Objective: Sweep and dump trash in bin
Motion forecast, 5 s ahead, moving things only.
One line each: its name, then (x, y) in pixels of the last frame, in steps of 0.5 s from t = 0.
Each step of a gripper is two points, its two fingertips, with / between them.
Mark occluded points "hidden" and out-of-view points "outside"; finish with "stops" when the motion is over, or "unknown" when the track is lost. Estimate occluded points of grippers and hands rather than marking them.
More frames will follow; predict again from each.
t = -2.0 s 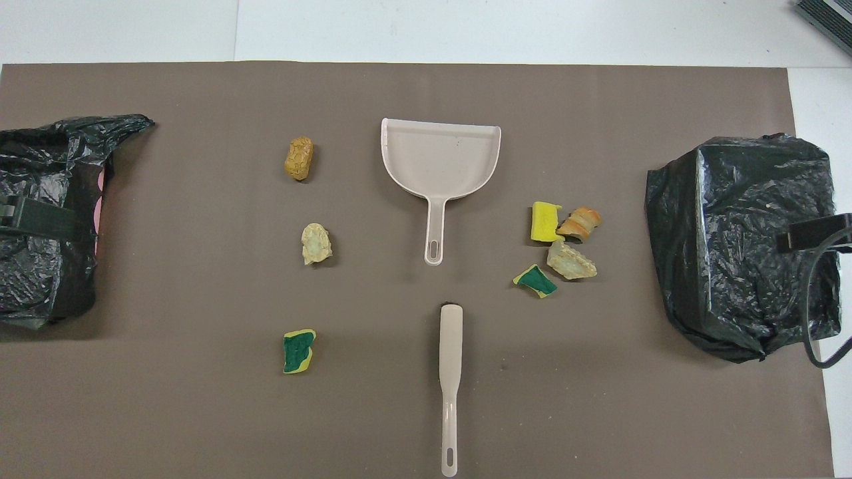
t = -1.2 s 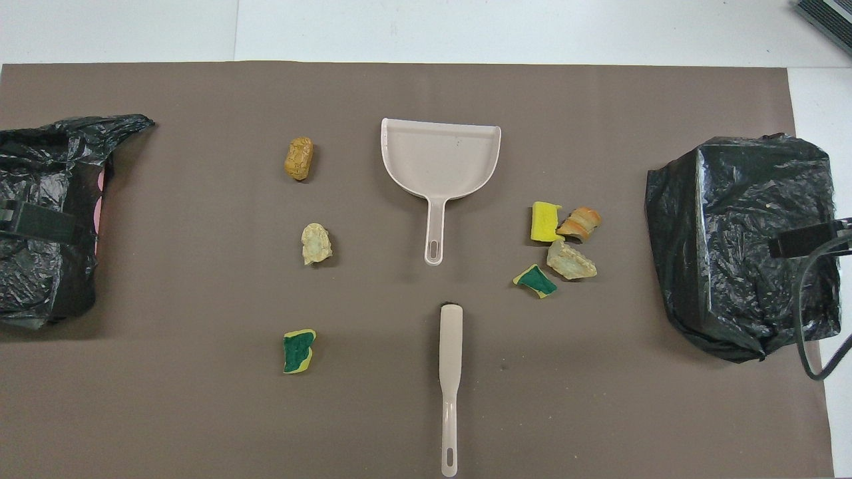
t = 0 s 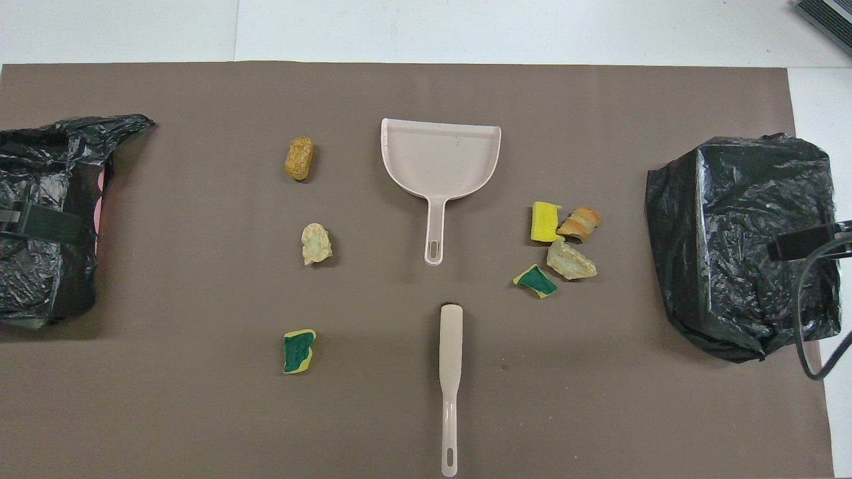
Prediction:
beige hand brush: (450, 387) (450, 387) (450, 387) (450, 387) (450, 387) (450, 387) (450, 387) (444, 387) (428, 388) (375, 394) (318, 412)
robot's left gripper: (78, 235)/outside (113, 243)/(35, 229) (270, 290)/(201, 271) (382, 348)/(321, 333) (446, 394)/(392, 380) (470, 421)/(418, 408) (470, 433)/(419, 421) (463, 438)/(434, 432) (449, 437)/(434, 434) (382, 447)/(366, 450) (346, 460)/(330, 469)
robot's right gripper: (848, 242)/(775, 251) (847, 242)/(774, 251) (847, 242)/(774, 251) (848, 242)/(774, 251) (847, 243)/(774, 251) (849, 250)/(776, 258) (838, 266)/(768, 274) (824, 276)/(756, 284) (815, 272)/(745, 276) (757, 246)/(686, 249) (665, 215)/(599, 213)

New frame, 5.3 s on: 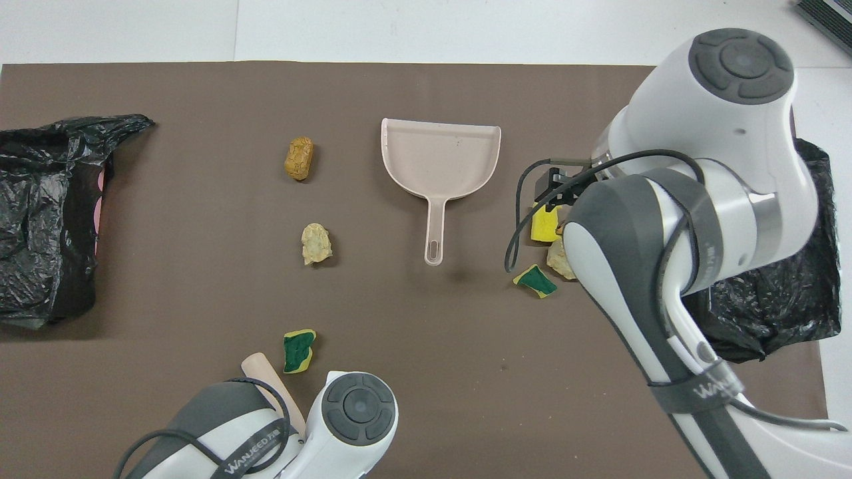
beige dustpan: (439, 173) (439, 173) (439, 173) (439, 173) (447, 173) (443, 173) (443, 170) (452, 192) (446, 234) (433, 252) (430, 255)
beige hand brush: (298, 424) (316, 418) (303, 354) (293, 291) (270, 266) (250, 266) (252, 286) (267, 298) (276, 288) (308, 293) (365, 310)
bread piece with striped crust: (315, 243) (315, 243) (315, 243) (317, 236) (318, 232) (318, 230) (318, 230) (318, 230) (323, 230) (346, 232) (398, 236)
green and yellow sponge piece: (298, 351) (298, 351) hidden hidden (296, 269) (295, 269) (294, 269) (298, 268) (306, 262) (339, 267) (399, 280)
robot's left gripper: (334, 468)/outside (358, 447)/(348, 461) (360, 364)/(354, 379) (351, 292)/(347, 306) (321, 293)/(311, 305) (285, 299)/(271, 307) (265, 332)/(250, 336) (281, 341)/(266, 344) (287, 329)/(272, 330) (297, 329)/(282, 329) (368, 360)/(354, 357)
robot's right gripper: (609, 211)/(548, 204) (540, 216)/(486, 204) (479, 222)/(430, 207) (463, 244)/(415, 235) (459, 243)/(424, 238) (450, 238)/(433, 236) (475, 221)/(458, 225) (532, 235)/(520, 248) (532, 252)/(526, 268) (514, 272)/(508, 288) (509, 283)/(502, 299)

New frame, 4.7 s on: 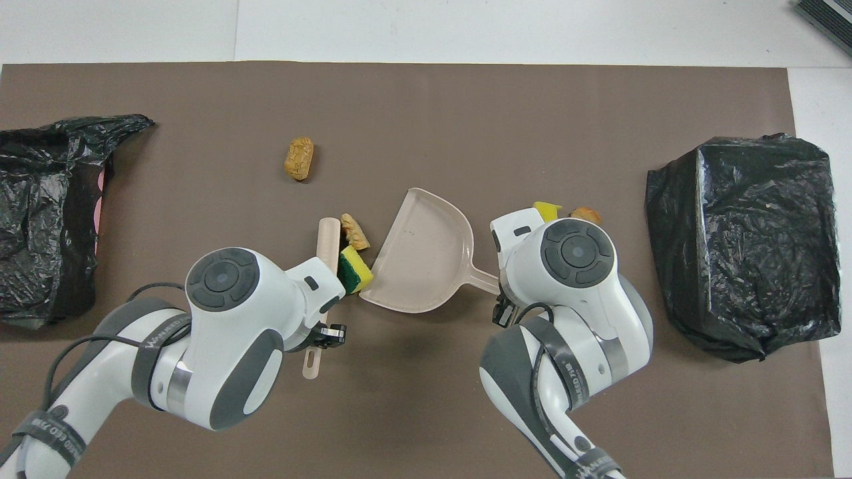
beige dustpan: (430, 255) (430, 255) (430, 255) (430, 255) (430, 255) (430, 255) (430, 255) (433, 253) (447, 241) (479, 213) (539, 176)
beige hand brush: (321, 297) (385, 316) (348, 266) (277, 197) (238, 168) (277, 213) (326, 259) (345, 284) (320, 286) (362, 333) (391, 407)
brown nugget: (300, 158) (300, 158) (300, 158) (300, 158) (304, 163) (336, 193) (378, 233) (399, 260) (412, 247) (442, 217) (497, 180)
bread piece with striped crust: (354, 233) (419, 238) (421, 239) (421, 239) (421, 239) (421, 239) (423, 240) (434, 240) (448, 230) (481, 203) (541, 167)
green and yellow sponge piece: (353, 270) (421, 284) (425, 285) (425, 285) (425, 285) (425, 285) (425, 284) (427, 281) (438, 269) (466, 242) (521, 206)
robot's left gripper: (321, 339)/(306, 338) (383, 364)/(369, 360) (345, 308)/(330, 306) (254, 225)/(240, 222) (213, 209)/(200, 202) (247, 244)/(236, 235) (309, 300)/(298, 290) (319, 321)/(307, 313) (315, 330)/(299, 328) (369, 383)/(353, 382) (402, 464)/(386, 465)
robot's right gripper: (510, 281)/(503, 297) (509, 283)/(502, 299) (509, 284)/(502, 299) (510, 284)/(502, 300) (510, 284)/(502, 300) (510, 284)/(502, 300) (510, 284)/(502, 300) (510, 284)/(502, 300) (520, 273)/(511, 288) (561, 245)/(550, 261) (617, 219)/(604, 235)

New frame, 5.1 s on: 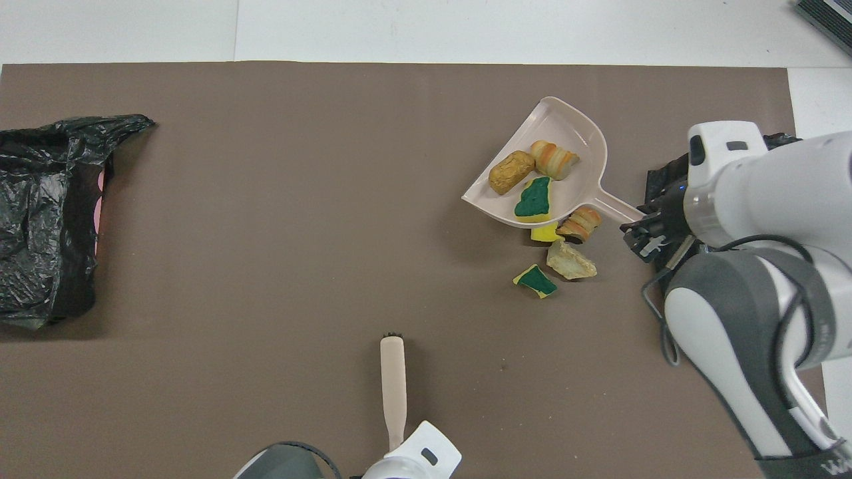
beige dustpan: (552, 168) (668, 166) (762, 174) (823, 207) (846, 239) (851, 256) (851, 250) (844, 237) (805, 223) (717, 194) (599, 177)
beige hand brush: (395, 423) (402, 438) (405, 443) stops
brown nugget: (510, 172) (618, 174) (716, 186) (772, 222) (764, 265) (726, 285) (727, 285) (727, 285) (727, 285) (727, 285) hidden
bread piece with striped crust: (554, 160) (659, 156) (757, 164) (809, 193) (784, 230) (748, 263) (755, 281) (755, 282) (755, 282) (755, 282) hidden
green and yellow sponge piece: (534, 198) (646, 198) (747, 209) (809, 240) (817, 270) (812, 290) (825, 285) (793, 263) hidden (792, 262) hidden
robot's left gripper: (407, 477)/(392, 478) outside outside outside outside (435, 478)/outside (405, 329)/(350, 326) (295, 207)/(229, 203) (142, 195)/(63, 186) (96, 241)/(9, 233) (47, 257)/outside
robot's right gripper: (642, 211)/(629, 227) (771, 195)/(760, 213) outside outside outside outside outside outside outside (847, 200)/(835, 228) (690, 214)/(671, 233)

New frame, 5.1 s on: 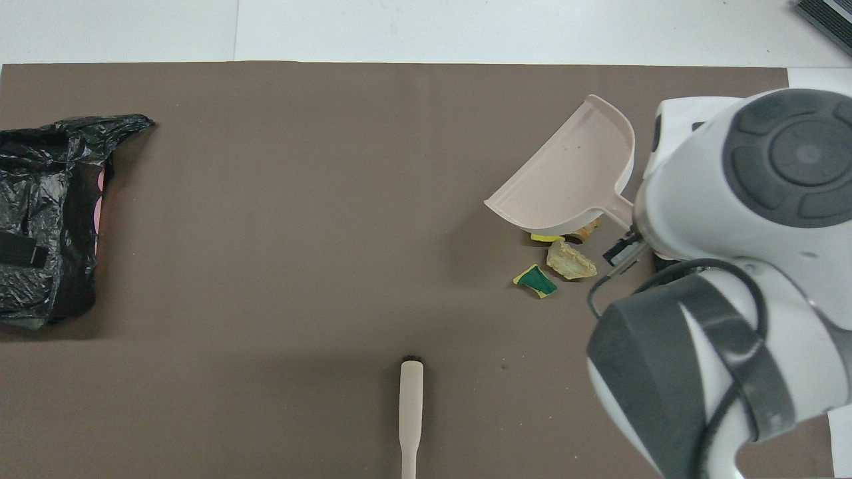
beige dustpan: (576, 177) (453, 169) (409, 181) (403, 181) (398, 178) stops
robot's left gripper: (36, 258)/outside (44, 258)/outside (41, 259)/outside (35, 259)/outside (28, 254)/outside (25, 251)/outside (36, 239)/outside (43, 229)/outside (189, 190)/(118, 175) (327, 192)/(265, 184) (412, 211)/(359, 205)
robot's right gripper: (654, 220)/(634, 237) (485, 223)/(463, 227) (429, 225)/(409, 225) (417, 228)/(398, 228) (402, 239)/(384, 238) (403, 243)/(380, 241) (430, 273)/(372, 269) (423, 382)/(364, 380) (427, 461)/(372, 461) outside outside

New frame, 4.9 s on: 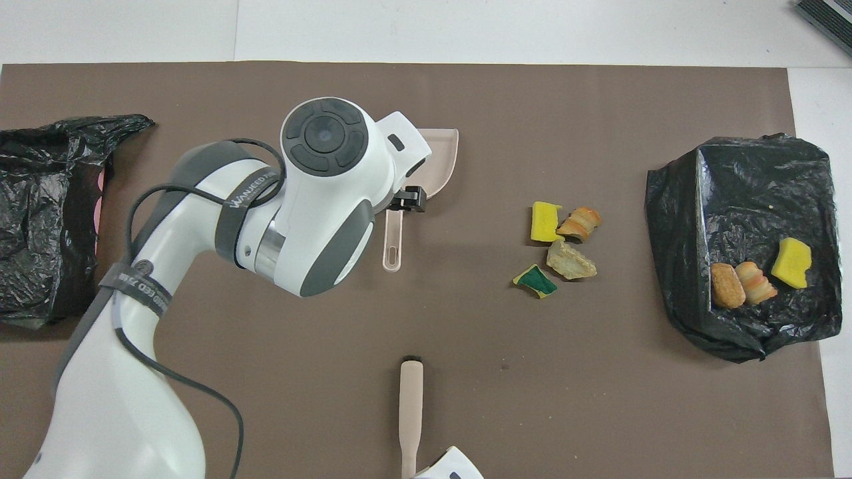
beige dustpan: (397, 178) (397, 178) (397, 178) (400, 177) (395, 172) (396, 189) (406, 227) (418, 260) (420, 272) (413, 273) (402, 267)
beige hand brush: (410, 440) (410, 440) (411, 439) (450, 414) (531, 357) (598, 312) (618, 298) (589, 308) (532, 326) (477, 337) (510, 311)
yellow sponge piece: (546, 222) (546, 222) (546, 222) (546, 222) (546, 222) (546, 222) (546, 222) (539, 218) (530, 213) stops
orange croissant piece: (579, 224) (579, 224) (579, 224) (579, 224) (579, 224) (579, 224) (579, 224) (571, 225) (559, 228) stops
pale bread chunk: (570, 261) (570, 261) (570, 261) (570, 261) (570, 261) (570, 261) (570, 261) (552, 262) (501, 269) (446, 280) (473, 273)
small green sponge wedge: (535, 281) (535, 281) (535, 281) (535, 281) (535, 281) (535, 281) (535, 281) (525, 283) (481, 287) (417, 289) (406, 283)
robot's left gripper: (405, 205)/(351, 200) (417, 226)/(368, 220) (415, 237)/(369, 232) (401, 236)/(384, 234) (371, 223)/(355, 216) (339, 238)/(329, 224) (340, 264)/(333, 249) (354, 297)/(349, 281) (352, 306)/(348, 290) (347, 305)/(342, 289) (334, 300)/(329, 284)
robot's right gripper: outside outside outside (449, 464)/(435, 463) (536, 399)/(521, 398) (624, 347)/(609, 349) (634, 330)/(620, 332) (606, 343)/(592, 344) (532, 363)/(519, 364) (475, 380)/(462, 379) (532, 347)/(518, 347)

